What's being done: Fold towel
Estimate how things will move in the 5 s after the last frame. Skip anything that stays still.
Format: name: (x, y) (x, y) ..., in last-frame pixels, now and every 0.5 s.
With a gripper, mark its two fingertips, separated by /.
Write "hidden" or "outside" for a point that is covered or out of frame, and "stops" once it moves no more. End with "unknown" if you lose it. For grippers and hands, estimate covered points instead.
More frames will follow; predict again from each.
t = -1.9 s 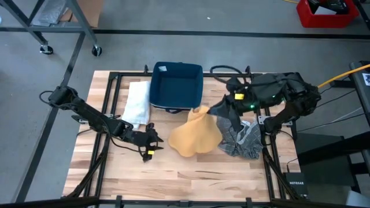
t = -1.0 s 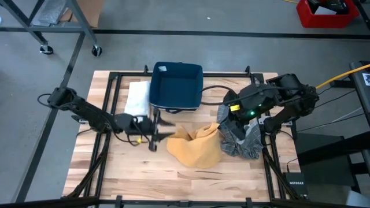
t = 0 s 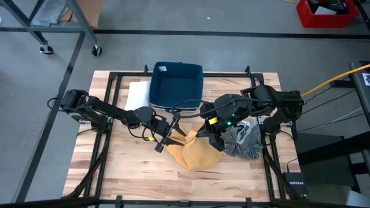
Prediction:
orange towel: (194, 150) (194, 150) (193, 150) (191, 151) (192, 150) (193, 151) (183, 144) (171, 137) (162, 136) (157, 138) (150, 140)
robot's left gripper: (188, 138)/(184, 145) (186, 134)/(182, 142) (186, 134)/(182, 141) (186, 147)/(181, 154) (183, 150)/(178, 155) (181, 155)/(177, 160) (184, 145)/(184, 145) (168, 120)/(168, 120) (147, 117)/(147, 117) (141, 114)/(141, 114) (137, 118)/(137, 118)
robot's right gripper: (197, 137)/(197, 137) (198, 139)/(198, 139) (192, 136)/(192, 136) (194, 137)/(194, 137) (206, 136)/(206, 136) (209, 128)/(209, 128) (209, 130)/(209, 130) (210, 127)/(210, 127) (196, 108)/(196, 108) (186, 131)/(186, 131) (180, 145)/(180, 145)

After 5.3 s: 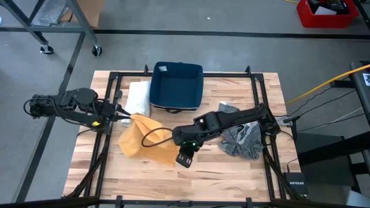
orange towel: (149, 140) (149, 139) (150, 138) (151, 138) (151, 137) (150, 136) (150, 136) (151, 136) (153, 131) (158, 117) (165, 116)
robot's left gripper: (137, 117)/(137, 117) (138, 116)/(138, 116) (138, 116)/(138, 116) (138, 115)/(138, 115) (138, 113)/(138, 114) (138, 114)/(138, 114) (138, 114)/(138, 114) (138, 113)/(138, 114) (139, 103)/(139, 103) (129, 74)/(133, 81) (141, 97)/(141, 104)
robot's right gripper: (182, 156)/(184, 152) (182, 164)/(186, 158) (182, 168)/(186, 161) (181, 173)/(186, 167) (178, 168)/(183, 163) (175, 162)/(180, 157) (180, 156)/(182, 155) (183, 164)/(183, 163) (182, 147)/(182, 147) (185, 124)/(185, 124) (181, 97)/(181, 97)

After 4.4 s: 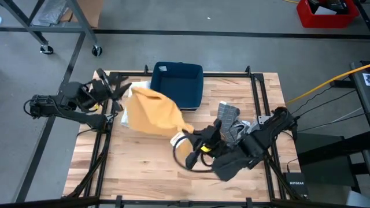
orange towel: (156, 117) (164, 116) (171, 115) (174, 115) (175, 114) (175, 113) (174, 114) (174, 116) (175, 118) (176, 118) (173, 115)
robot's left gripper: (132, 78)/(135, 83) (138, 89)/(139, 96) (148, 119)/(147, 126) (161, 137)/(160, 144) (172, 142)/(172, 148) (169, 125)/(172, 132) (164, 121)/(167, 127) (168, 124)/(170, 131) (170, 131)/(171, 138) (170, 137)/(170, 140) (164, 142)/(164, 142)
robot's right gripper: (183, 129)/(183, 129) (182, 103)/(182, 102) (174, 83)/(175, 83) (172, 82)/(172, 82) (171, 83)/(171, 83) (171, 83)/(171, 83) (171, 84)/(171, 84) (169, 86)/(169, 86) (168, 86)/(168, 86) (168, 86)/(168, 86) (177, 80)/(177, 80)

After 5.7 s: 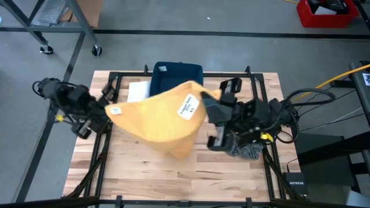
orange towel: (164, 117) (169, 98) (153, 70) (148, 88) (153, 111) (160, 136) (168, 160) (170, 174) (175, 180) (174, 177) (174, 172)
robot's left gripper: (122, 114)/(122, 114) (93, 73)/(93, 73) (73, 45)/(73, 45) (85, 57)/(85, 57) (97, 89)/(97, 89) (106, 122)/(106, 122) (107, 170)/(107, 170) (95, 191)/(95, 191) (113, 205)/(113, 205) (127, 172)/(127, 172) (130, 146)/(130, 146)
robot's right gripper: (202, 91)/(202, 90) (225, 65)/(225, 65) (216, 37)/(216, 37) (197, 55)/(197, 55) (200, 103)/(200, 103) (206, 136)/(206, 136) (215, 162)/(215, 162) (221, 185)/(221, 184) outside (205, 202)/(205, 202) (202, 169)/(202, 169)

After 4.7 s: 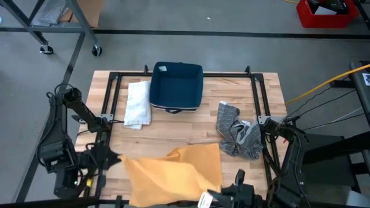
orange towel: (173, 175) (174, 170) (175, 167) (175, 165) (176, 165) (176, 164) (176, 166) (177, 167) (177, 166) (177, 169) (177, 170)
robot's left gripper: (128, 158)/(128, 158) (132, 143)/(132, 143) (133, 138)/(133, 138) (133, 137)/(133, 137) (134, 133)/(134, 133) (134, 133)/(134, 133) (134, 133)/(134, 133) (132, 136)/(132, 136) (136, 133)/(136, 133) (135, 147)/(135, 147) (133, 163)/(133, 163)
robot's right gripper: (207, 188)/(207, 188) (198, 158)/(198, 157) (200, 142)/(200, 142) (199, 142)/(199, 142) (206, 137)/(206, 137) (207, 135)/(207, 135) (205, 150)/(205, 150) (208, 154)/(208, 153) (211, 150)/(211, 149) (212, 168)/(212, 168) (215, 176)/(215, 176)

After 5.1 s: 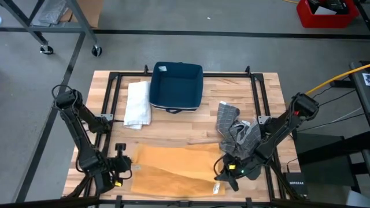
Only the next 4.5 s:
robot's left gripper: (133, 164)/(133, 164) (134, 177)/(134, 177) (131, 186)/(131, 186) (129, 184)/(128, 190) (129, 184)/(128, 190) (133, 182)/(132, 186) (143, 174)/(142, 177) (147, 169)/(147, 169) (141, 131)/(141, 131) (142, 114)/(142, 114)
robot's right gripper: (214, 179)/(214, 179) (214, 190)/(214, 190) (217, 193)/(217, 193) (220, 192)/(220, 192) (220, 192)/(222, 190) (216, 191)/(218, 189) (224, 191)/(226, 189) (224, 178)/(225, 176) (234, 139)/(233, 135) (236, 118)/(237, 114)

